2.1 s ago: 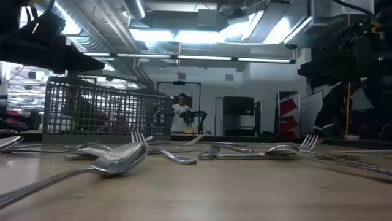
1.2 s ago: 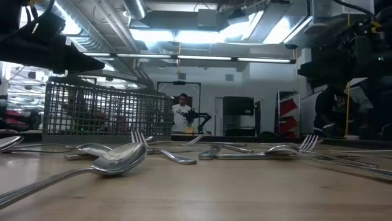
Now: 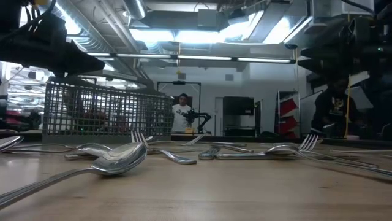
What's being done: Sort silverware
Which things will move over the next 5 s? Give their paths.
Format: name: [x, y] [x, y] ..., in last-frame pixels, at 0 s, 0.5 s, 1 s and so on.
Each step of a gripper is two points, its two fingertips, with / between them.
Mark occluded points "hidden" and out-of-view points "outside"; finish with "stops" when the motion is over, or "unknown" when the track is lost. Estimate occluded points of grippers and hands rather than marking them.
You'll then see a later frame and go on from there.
silver fork: [290, 144] [290, 144] [290, 144] [290, 144] [290, 144] [282, 128] [273, 108] [254, 87] [203, 63] [177, 73] [171, 88]
robot's right gripper: [299, 57]/[297, 66] [297, 74]/[300, 81] [289, 112]/[294, 112] [290, 132]/[296, 132] [295, 145]/[300, 143] [294, 149]/[297, 149] [290, 135]/[290, 135] [246, 78]/[246, 78] [206, 52]/[206, 52] [182, 65]/[181, 65] [176, 78]/[176, 77]

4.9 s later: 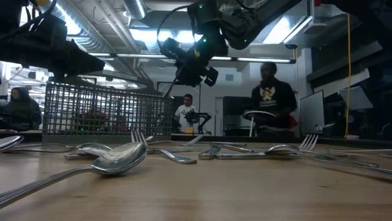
silver fork: [172, 87] [167, 96] [162, 104] [157, 110] stops
silver fork: [48, 147] [48, 147] [48, 147] [48, 147] [48, 147] [48, 147] [48, 147] [59, 139] [88, 119] [112, 94] [115, 59]
robot's left gripper: [103, 68]/[105, 65] [103, 68]/[105, 65] [103, 68]/[105, 65] [104, 50]/[104, 46] [98, 55]/[96, 49] [62, 108]/[61, 103] [45, 137]/[46, 135] [45, 154]/[46, 153] [71, 138]/[71, 138] [127, 83]/[127, 83] [117, 55]/[118, 55]
robot's right gripper: [177, 76]/[177, 75] [171, 87]/[170, 86] [172, 88]/[167, 84] [179, 71]/[176, 66] [205, 51]/[205, 46] [228, 63]/[227, 62] [234, 49]/[230, 52] [234, 47]/[231, 51] [235, 43]/[232, 48] [239, 34]/[234, 39] [230, 33]/[225, 37]

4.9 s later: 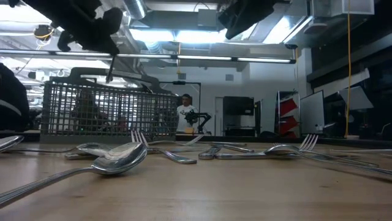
silver fork: [114, 57] [119, 66] [127, 82] [132, 98] [134, 111] stops
robot's left gripper: [118, 52]/[118, 52] [122, 61]/[123, 61] [130, 77]/[132, 77] [136, 84]/[142, 82] [139, 53]/[143, 47] [93, 57]/[94, 44] [62, 58]/[63, 43] [57, 75]/[59, 61] [65, 91]/[66, 80] [74, 90]/[75, 81] [74, 91]/[74, 82]
robot's right gripper: [233, 34]/[228, 38] [227, 32]/[222, 36] [226, 32]/[221, 35] [226, 32]/[222, 35] [228, 33]/[223, 36] [230, 47]/[226, 49] [230, 48]/[226, 49] [228, 63]/[227, 66] [212, 82]/[215, 85] [192, 68]/[196, 74] [160, 110]/[166, 115]

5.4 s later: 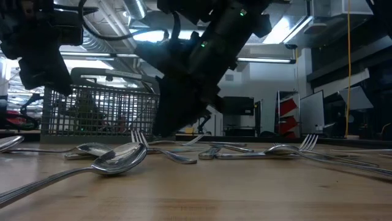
silver fork: [162, 151] [167, 151] [167, 151] [165, 151] [165, 151] [165, 151] [164, 151] [155, 124] [142, 74] [133, 64] [132, 80]
silver table knife: [136, 153] [136, 153] [135, 153] [135, 153] [135, 153] [135, 153] [133, 153] [126, 154] stops
robot's left gripper: [71, 93]/[70, 85] [68, 96]/[67, 87] [68, 96]/[67, 88] [68, 96]/[67, 88] [68, 96]/[67, 87] [68, 96]/[67, 88] [67, 95]/[66, 87] [68, 90]/[66, 82] [65, 47]/[61, 34] [67, 39]/[62, 26] [65, 47]/[60, 35]
robot's right gripper: [157, 136]/[165, 138] [159, 149]/[166, 150] [164, 153]/[166, 153] [158, 152]/[168, 153] [154, 130]/[165, 132] [162, 150]/[173, 150] [167, 160]/[172, 160] [160, 134]/[161, 134] [138, 67]/[139, 67] [126, 58]/[127, 58] [124, 80]/[126, 80]

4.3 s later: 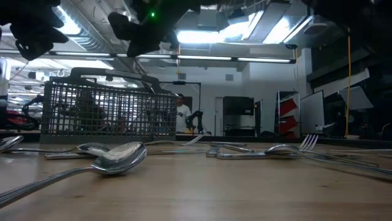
silver fork: [134, 58] [133, 73] [132, 89] [133, 99] [134, 107] [134, 112] stops
robot's left gripper: [67, 39]/[63, 26] [66, 42]/[61, 30] [65, 47]/[60, 36] [65, 47]/[60, 36] [65, 47]/[60, 36] [35, 45]/[28, 30] outside outside outside outside outside
robot's right gripper: [130, 55]/[131, 55] [123, 72]/[123, 72] [127, 87]/[130, 87] [130, 92]/[132, 92] [128, 89]/[135, 89] [113, 41]/[121, 45] [133, 37]/[138, 42] [187, 43]/[185, 46] [212, 45]/[207, 48] outside/[226, 2] outside

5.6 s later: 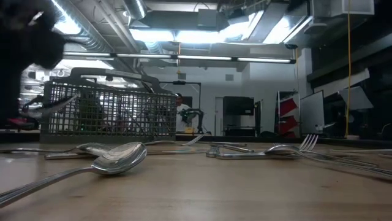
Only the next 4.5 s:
silver spoon: [21, 115] [73, 98] [125, 80] [167, 69] [171, 84] [171, 94] [170, 97] stops
silver fork: [297, 150] [297, 150] [297, 150] [297, 150] [297, 150] [297, 150] [297, 150] [297, 150] [297, 150] [294, 137]
robot's left gripper: [23, 111]/[23, 110] [158, 34]/[159, 33] [160, 42]/[161, 42] [171, 67]/[172, 67] [172, 72]/[176, 71] [172, 80]/[177, 77] [169, 59]/[174, 55] [141, 55]/[144, 48] [135, 53]/[137, 46] [129, 39]/[130, 30]
robot's right gripper: [288, 16]/[291, 14] [278, 77]/[281, 78] [269, 75]/[272, 79] [268, 77]/[270, 81] [269, 77]/[271, 82] [277, 91]/[278, 93] [278, 108]/[275, 107] [290, 137]/[284, 136] [298, 159]/[292, 157] [299, 143]/[297, 142]

